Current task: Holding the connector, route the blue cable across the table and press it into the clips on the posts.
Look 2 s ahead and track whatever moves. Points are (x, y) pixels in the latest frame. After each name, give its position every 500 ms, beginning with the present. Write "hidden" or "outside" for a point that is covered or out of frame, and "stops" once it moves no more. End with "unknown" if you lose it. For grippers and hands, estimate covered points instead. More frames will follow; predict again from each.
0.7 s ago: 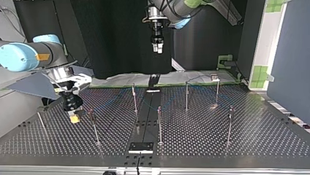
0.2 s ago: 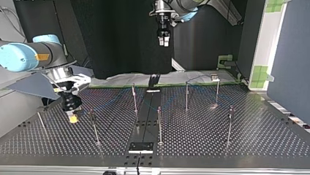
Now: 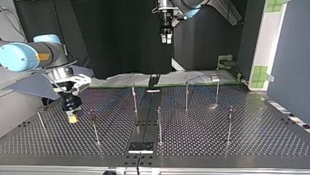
robot's left gripper: (166, 43) (172, 37) stops

